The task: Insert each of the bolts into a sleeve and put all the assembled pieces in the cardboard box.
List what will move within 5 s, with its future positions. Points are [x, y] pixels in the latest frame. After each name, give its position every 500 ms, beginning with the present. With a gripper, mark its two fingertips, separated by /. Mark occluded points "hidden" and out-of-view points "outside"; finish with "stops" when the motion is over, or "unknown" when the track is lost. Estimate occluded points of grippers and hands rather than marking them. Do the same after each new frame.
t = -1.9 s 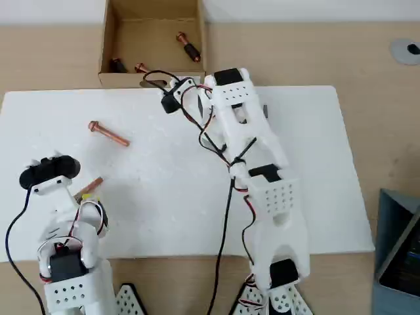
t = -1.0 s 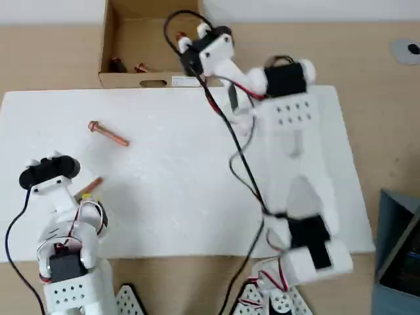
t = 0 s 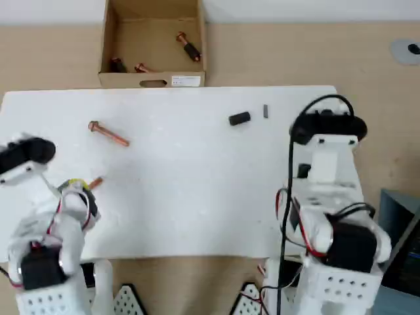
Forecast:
copper bolt: [108, 133] [108, 133] [108, 133] [108, 133] [108, 133] [108, 134] [107, 135] [115, 121] [120, 141] [118, 161] [126, 160]
left gripper: [67, 182]/[73, 180] [66, 136]/[73, 133] [83, 139]/[91, 135] [92, 136]/[105, 125] [97, 135]/[112, 122] [98, 134]/[109, 125] [99, 133]/[104, 129] [106, 114]/[113, 110] [112, 129]/[121, 125] [107, 149]/[118, 144] [110, 154]/[124, 147]
right gripper: [316, 177]/[329, 177] [322, 180]/[335, 181] [323, 180]/[335, 181] [323, 180]/[335, 181] [323, 180]/[335, 181] [323, 180]/[335, 181] [323, 180]/[335, 181] [326, 177]/[339, 178] [323, 174]/[336, 175] [300, 173]/[314, 171] [256, 175]/[269, 170]

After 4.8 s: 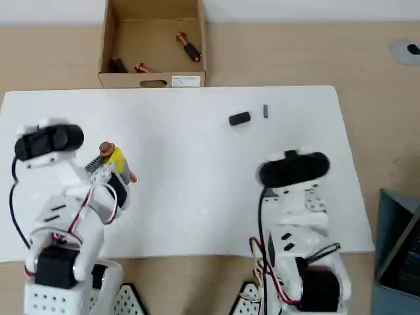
copper bolt: [119, 162] [136, 158] [152, 159] [161, 163] [167, 166] [172, 170] [182, 186] [189, 193] [201, 190] [211, 183] [224, 172]
black sleeve: hidden [206, 179] [198, 182] [193, 185] [192, 186] [191, 187] [190, 191] [188, 195] hidden hidden hidden
left gripper: [104, 155]/[117, 148] [119, 152]/[134, 145] [133, 153]/[150, 146] [141, 156]/[159, 149] [147, 159]/[165, 153] [153, 162]/[170, 156] [165, 178]/[181, 174] [167, 187]/[184, 188] [151, 187]/[168, 192] [115, 183]/[126, 183] [95, 192]/[102, 190]
right gripper: [278, 171]/[291, 167] [224, 181]/[236, 173] [195, 189]/[205, 178] [189, 192]/[200, 181] [189, 193]/[199, 181] [188, 193]/[198, 182] [186, 197]/[197, 185] [188, 199]/[198, 188] [196, 195]/[207, 185] [207, 189]/[218, 178] [218, 177]/[230, 168]

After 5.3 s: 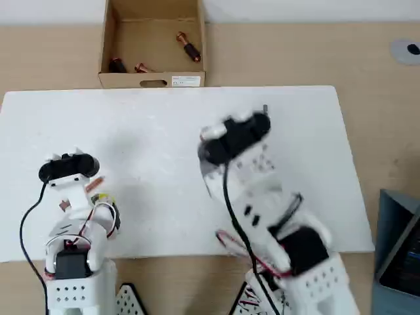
copper bolt: [219, 150] hidden hidden hidden hidden hidden hidden [186, 58] stops
right gripper: [212, 154]/[225, 146] [186, 83]/[198, 76] [184, 75]/[196, 68] [181, 68]/[193, 60] [179, 60]/[191, 53] [196, 65]/[208, 58] [213, 70]/[225, 63] [229, 88]/[237, 76] [245, 126]/[241, 102] [245, 127]/[241, 107] [242, 127]/[239, 110]

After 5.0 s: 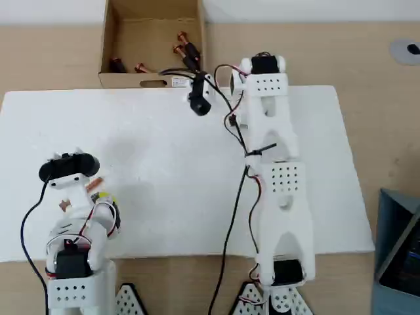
copper bolt: [82, 194] [82, 194] [82, 194] [82, 194] [82, 194] [82, 194] [82, 194] [82, 194] [82, 194] [81, 194] [76, 186]
left gripper: [97, 194]/[104, 192] [97, 194]/[104, 192] [97, 194]/[104, 192] [88, 191]/[94, 189] [78, 189]/[85, 187] [63, 185]/[70, 183] [56, 197]/[64, 202] [57, 196]/[68, 206] [62, 196]/[73, 207] [66, 197]/[74, 205] [65, 190]/[72, 197]
right gripper: [242, 127]/[239, 110] [241, 125]/[238, 113] [238, 123]/[236, 111] [261, 132]/[263, 122] [284, 142]/[290, 132] [306, 154]/[316, 145] [313, 169]/[323, 161] [315, 173]/[325, 164] stops

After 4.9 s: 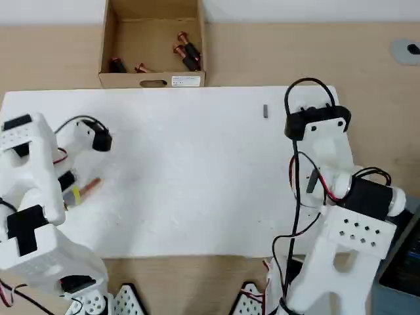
copper bolt: [80, 194] [61, 164] [65, 153] [72, 159] [77, 169] [79, 173] stops
left gripper: [68, 197]/[75, 203] [57, 166]/[66, 170] [67, 159]/[74, 153] [74, 161]/[78, 147] [79, 162]/[79, 142] [85, 158]/[96, 124] [77, 138]/[109, 107] [69, 142]/[97, 132] [67, 164]/[75, 177] [67, 167]/[72, 182] [73, 167]/[77, 181]

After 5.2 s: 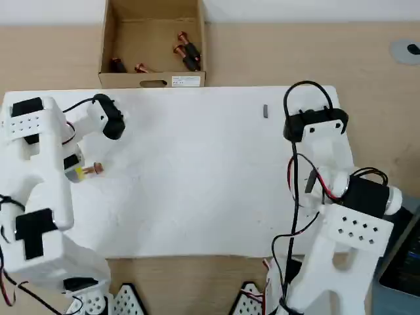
copper bolt: [79, 173] [79, 173] [82, 174] [86, 176] [90, 178] [93, 174] [96, 165] [121, 168] [143, 164] [156, 166] [165, 175]
black sleeve: hidden hidden hidden hidden hidden hidden hidden [199, 182] [192, 189] [186, 193] [183, 192]
left gripper: [75, 168]/[79, 181] [83, 168]/[87, 180] [88, 168]/[93, 178] [91, 168]/[99, 175] [94, 168]/[105, 173] [91, 163]/[104, 164] [83, 156]/[98, 150] [106, 162]/[121, 154] [126, 159]/[143, 151] [139, 158]/[157, 151] [148, 163]/[167, 158]
right gripper: [313, 175]/[323, 167] [310, 175]/[320, 166] [310, 174]/[320, 167] [312, 174]/[324, 168] [314, 174]/[327, 170] [297, 167]/[310, 163] [266, 156]/[280, 151] [216, 180]/[227, 171] [189, 196]/[199, 184] [183, 200]/[193, 188] [180, 199]/[191, 188]

